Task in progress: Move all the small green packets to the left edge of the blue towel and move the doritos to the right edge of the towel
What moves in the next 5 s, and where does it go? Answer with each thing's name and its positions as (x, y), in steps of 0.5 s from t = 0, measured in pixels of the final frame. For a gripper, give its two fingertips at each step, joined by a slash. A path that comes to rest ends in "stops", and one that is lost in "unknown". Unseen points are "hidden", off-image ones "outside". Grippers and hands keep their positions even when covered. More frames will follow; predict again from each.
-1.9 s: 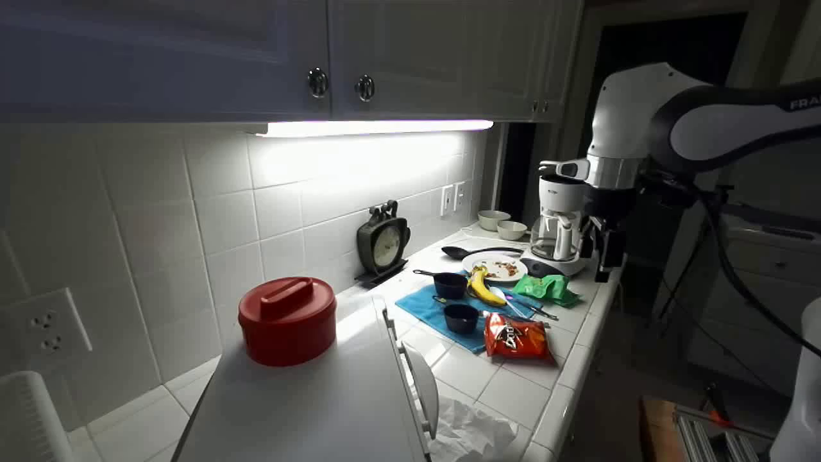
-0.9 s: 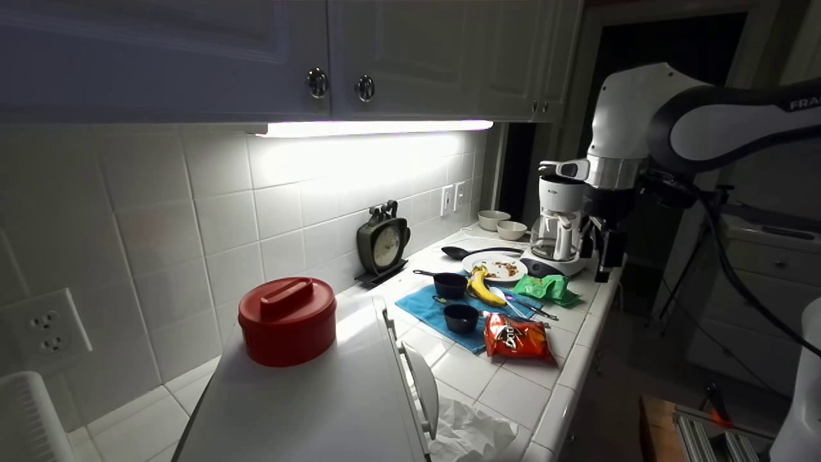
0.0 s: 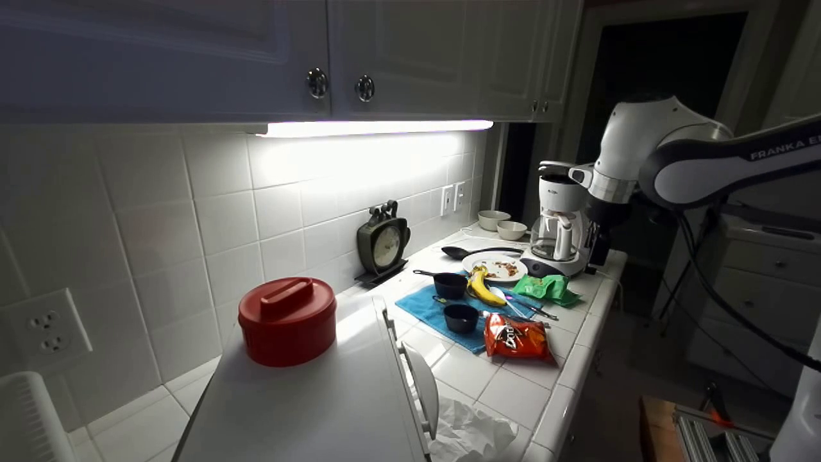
gripper: (588, 246)/(588, 270) (588, 247)/(588, 271) (588, 247)/(588, 271) (586, 246)/(586, 270) (574, 249)/(569, 269) (578, 261)/(569, 278) (563, 264)/(555, 280) (555, 272)/(543, 288) (552, 278)/(535, 292) (549, 286)/(536, 295) (544, 292)/(541, 294)

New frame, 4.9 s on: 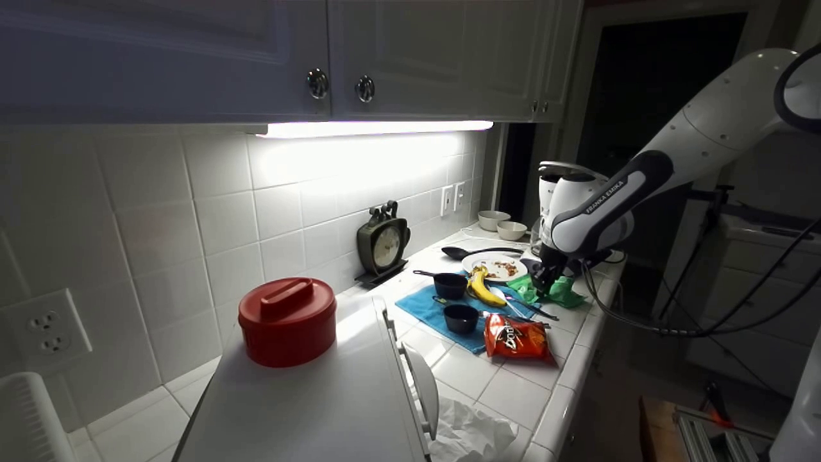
small green packet: (526, 287) (525, 287) (525, 287) (525, 287) (525, 286) (527, 284) (529, 283) (531, 273) (516, 269) (500, 277) (486, 295)
gripper: (546, 291)/(540, 295) (542, 282)/(538, 285) (546, 271)/(536, 284) (544, 279)/(531, 295) (536, 286)/(527, 299) (534, 291)/(531, 295) (534, 290)/(533, 291) (536, 280)/(536, 281) (528, 271)/(528, 271) (511, 282)/(511, 282) (500, 296)/(501, 297)

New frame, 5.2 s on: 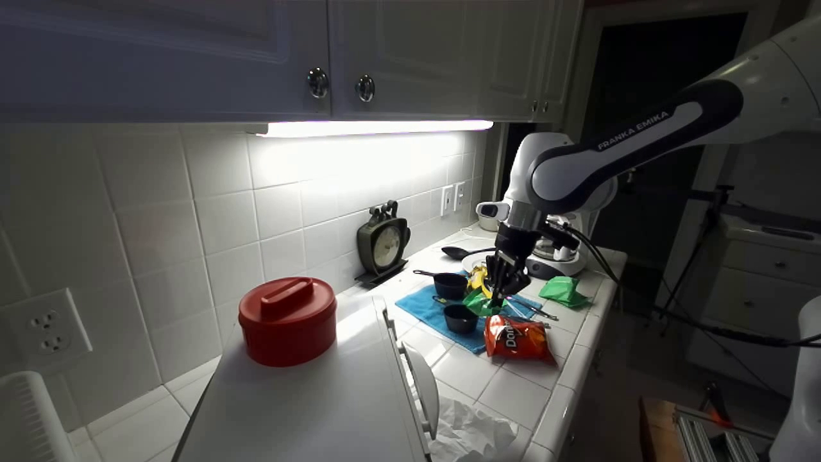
small green packet: (481, 303) (473, 319) (464, 343) (460, 355) stops
red Doritos bag: (518, 339) (518, 339) (518, 339) (518, 339) (518, 339) (518, 339) (519, 338) (519, 338) (523, 327) (529, 307) (535, 286)
gripper: (497, 304)/(497, 305) (488, 321)/(489, 322) (478, 323)/(488, 329) (486, 294)/(503, 312) (521, 292)/(533, 313) (533, 305)/(542, 323) (526, 315)/(535, 332) (522, 325)/(529, 339) (521, 328)/(524, 334) (522, 306)/(522, 307) (538, 278)/(538, 279)

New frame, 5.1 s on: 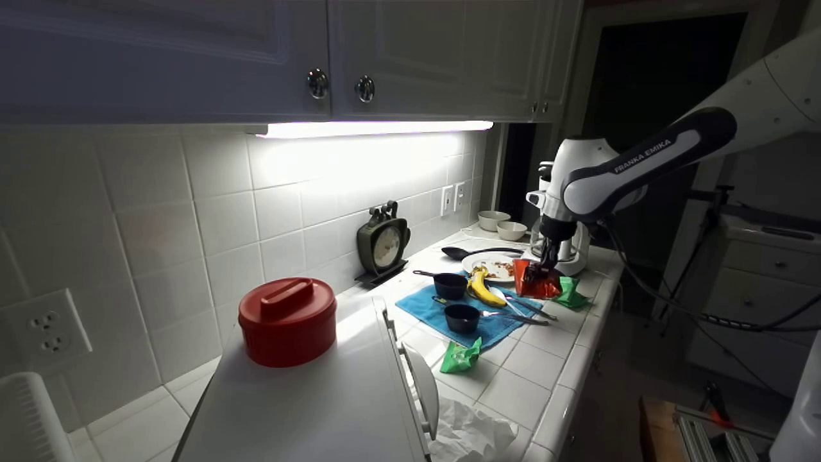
small green packet: (558, 289) (559, 289) (561, 289) (563, 289) (563, 289) (563, 289) (562, 289) (560, 284) (544, 270) (525, 263) (503, 273)
red Doritos bag: (536, 281) (538, 280) (538, 292) (545, 295) stops
gripper: (542, 274)/(542, 275) (545, 273)/(544, 274) (559, 272)/(552, 281) (594, 267)/(578, 284) (592, 266)/(575, 282) (580, 274)/(563, 288) (569, 281)/(558, 290) (563, 282)/(560, 285) (558, 261)/(555, 263) (528, 255)/(527, 257) (510, 268)/(510, 270)

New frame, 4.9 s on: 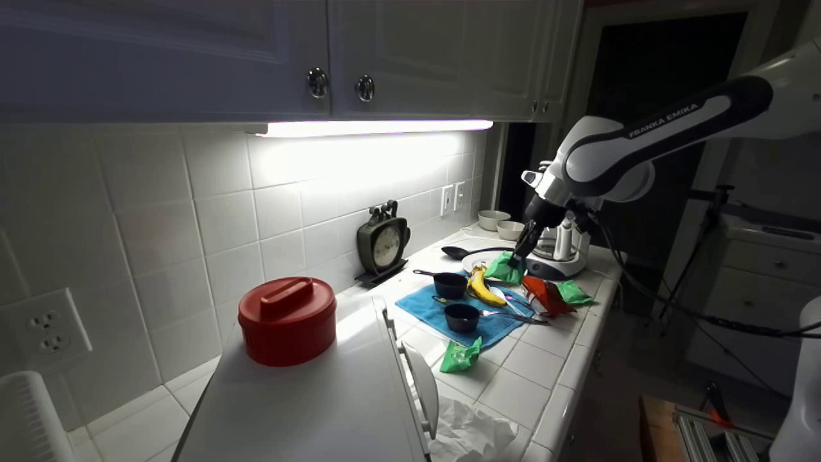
small green packet: (505, 268) (495, 288) (483, 313) (481, 338) stops
gripper: (512, 263)/(512, 266) (501, 281)/(502, 283) (486, 302)/(489, 305) (491, 288)/(500, 298) (536, 254)/(541, 272) (569, 262)/(568, 281) (579, 269)/(575, 288) (583, 274)/(581, 294) (577, 279)/(578, 300) (575, 280)/(577, 301) (570, 287)/(571, 305)

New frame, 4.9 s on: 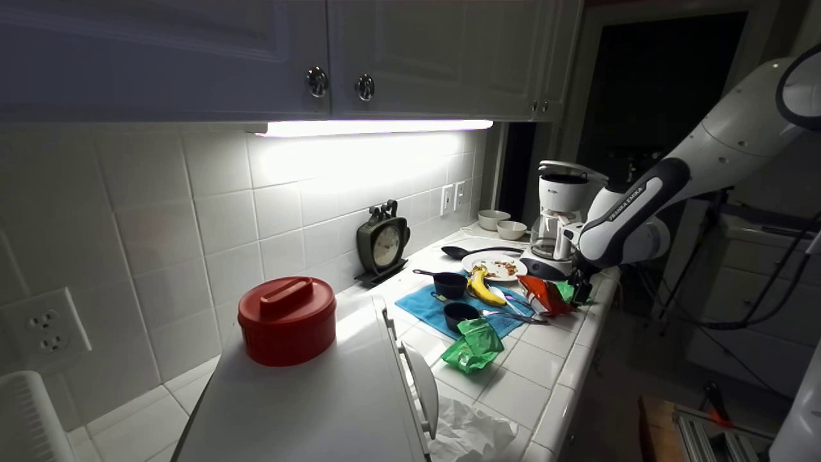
small green packet: (571, 294) (568, 291) (568, 280) (559, 269) (549, 258) (536, 262) (522, 276) (520, 309) (532, 350) (550, 375) (550, 375)
gripper: (571, 284)/(573, 305) (566, 288)/(567, 298) (568, 279)/(568, 285) (566, 268)/(565, 273) (553, 253)/(553, 258) (533, 258)/(534, 263) (519, 274)/(522, 278) (512, 293)/(516, 297) (503, 293)/(515, 303) (515, 263)/(520, 277) (545, 245)/(537, 257)

